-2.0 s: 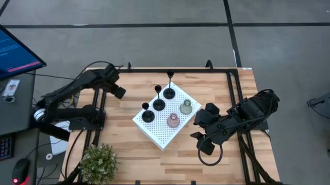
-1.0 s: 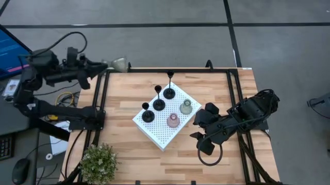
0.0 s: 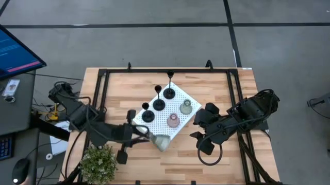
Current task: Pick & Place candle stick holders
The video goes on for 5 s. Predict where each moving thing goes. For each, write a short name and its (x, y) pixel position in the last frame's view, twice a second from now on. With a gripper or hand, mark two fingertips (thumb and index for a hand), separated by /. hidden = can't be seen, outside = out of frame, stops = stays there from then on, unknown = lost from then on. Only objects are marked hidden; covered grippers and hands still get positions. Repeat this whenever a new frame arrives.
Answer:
green glass candle holder: (161, 141) (162, 139) (163, 137) (164, 135) (163, 135) (162, 134) (162, 134) stops
robot's left gripper: (146, 136)/(146, 138) (147, 136)/(146, 138) (156, 137)/(155, 138) (159, 134)/(158, 135) (156, 133)/(156, 134) (156, 133)/(155, 134) (156, 132)/(155, 133) (156, 132)/(156, 133) (156, 132)/(155, 134) (157, 130)/(155, 133) (159, 130)/(157, 134)

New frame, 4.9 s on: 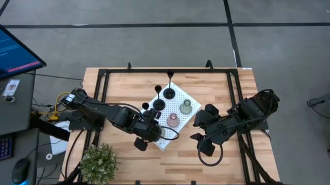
robot's left gripper: (158, 129)/(156, 134) (162, 130)/(160, 135) (158, 128)/(156, 134) (110, 74)/(110, 75) (115, 82)/(115, 82) (116, 86)/(116, 86) (122, 96)/(122, 96) (126, 102)/(126, 102) (128, 105)/(128, 105) stops
robot's right gripper: (191, 137)/(193, 126) (190, 137)/(193, 126) (190, 137)/(193, 126) (191, 110)/(193, 99) (217, 80)/(218, 76) (215, 91)/(215, 90) (212, 96)/(212, 96) (208, 102)/(208, 102) (205, 109)/(205, 109) stops

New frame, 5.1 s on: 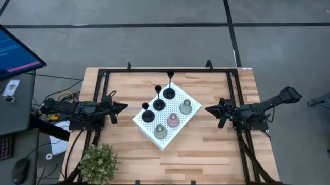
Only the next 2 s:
human hand: outside (10, 161)/(25, 163) (14, 165)/(27, 166) (18, 165)/(30, 167) (21, 165)/(32, 168)

